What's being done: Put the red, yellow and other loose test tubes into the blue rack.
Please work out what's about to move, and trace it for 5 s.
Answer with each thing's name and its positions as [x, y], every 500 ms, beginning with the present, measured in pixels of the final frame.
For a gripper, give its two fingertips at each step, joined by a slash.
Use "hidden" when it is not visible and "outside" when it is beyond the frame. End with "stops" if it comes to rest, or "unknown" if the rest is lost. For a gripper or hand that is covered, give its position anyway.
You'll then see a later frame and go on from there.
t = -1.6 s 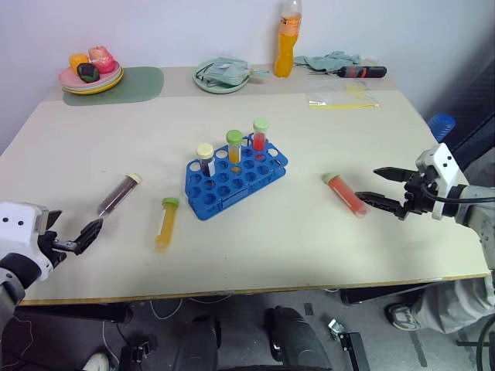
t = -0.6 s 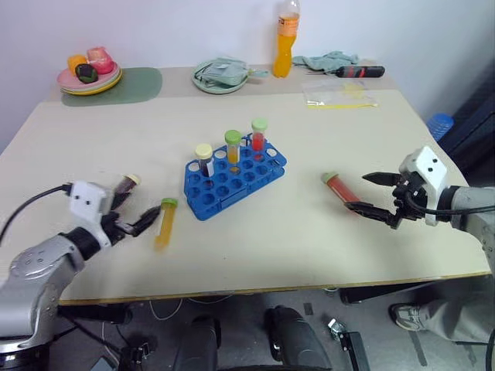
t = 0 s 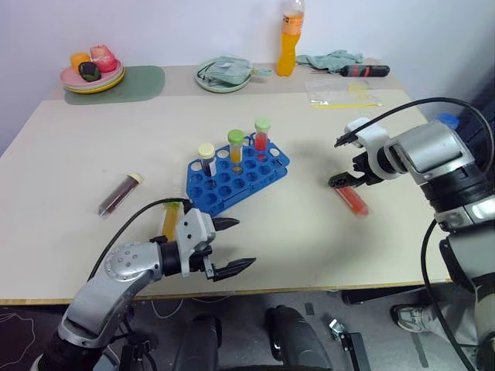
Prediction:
red test tube with green cap: [346, 195] [322, 166] [298, 138] [269, 132] [276, 141] [277, 146] [277, 151] [277, 155] [280, 156] stops
yellow test tube with green cap: [166, 224] hidden hidden [166, 224] [166, 224] hidden hidden [167, 224] [168, 222] [164, 192] [186, 121]
left gripper: [240, 222]/[257, 259] [225, 212]/[246, 244] [211, 202]/[235, 230] [200, 192]/[225, 214] [199, 192]/[224, 214] [192, 188]/[218, 211] [158, 184]/[189, 206] [147, 191]/[178, 204] [151, 204]/[176, 210] [153, 185]/[171, 185] [175, 114]/[196, 117]
right gripper: [328, 182]/[353, 166] [307, 158]/[329, 145] [285, 134]/[304, 124] [260, 120]/[280, 118] [268, 131]/[287, 129] [267, 143]/[285, 136] [258, 174]/[270, 145] [248, 202]/[255, 157] [241, 213]/[248, 167] [238, 218]/[245, 172] [252, 206]/[264, 168]

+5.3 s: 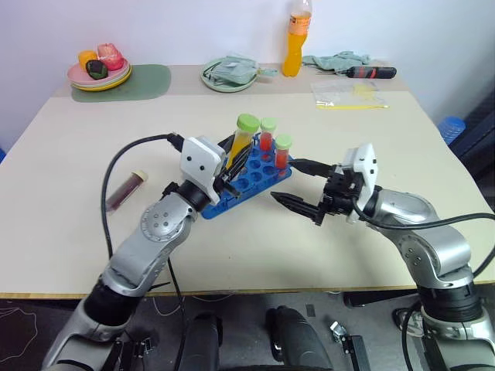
yellow test tube with green cap: [241, 146] [258, 156] [261, 155] [260, 160] [257, 168] [254, 168] [251, 169] [251, 169] [256, 169] stops
dark brown test tube with cream cap: [125, 192] [125, 192] [125, 192] [125, 192] [124, 192] [122, 193] [119, 194] [116, 193] [167, 115] [230, 151] [239, 167]
left gripper: [236, 134]/[252, 143] [254, 148]/[271, 154] [257, 145]/[273, 151] [255, 148]/[274, 159] [228, 148]/[256, 169] [168, 159]/[196, 181] [108, 169]/[135, 192] [113, 175]/[129, 192] [160, 106]/[180, 114] [222, 141]/[242, 148] [231, 158]/[250, 165]
right gripper: [270, 192]/[288, 162] [286, 193]/[305, 166] [286, 193]/[305, 166] [285, 194]/[304, 166] [282, 195]/[301, 167] [275, 198]/[293, 170] [268, 200]/[285, 172] [269, 203]/[287, 176] [270, 202]/[289, 175] [278, 199]/[295, 172] [281, 200]/[299, 173]

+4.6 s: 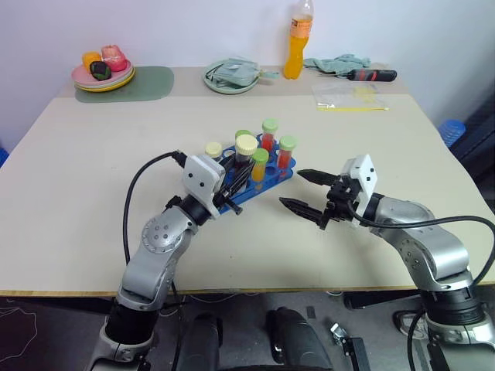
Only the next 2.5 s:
dark brown test tube with cream cap: [243, 165] [238, 168] [234, 172] [233, 173] [227, 182] [229, 182]
left gripper: [235, 154]/[254, 162] [230, 159]/[249, 165] [225, 165]/[243, 169] [225, 167]/[242, 172] [215, 158]/[245, 178] [144, 197]/[172, 216]
right gripper: [279, 199]/[296, 172] [282, 200]/[300, 173] [285, 201]/[304, 175] [284, 202]/[303, 176] [285, 204]/[303, 179] [336, 199]/[355, 175]

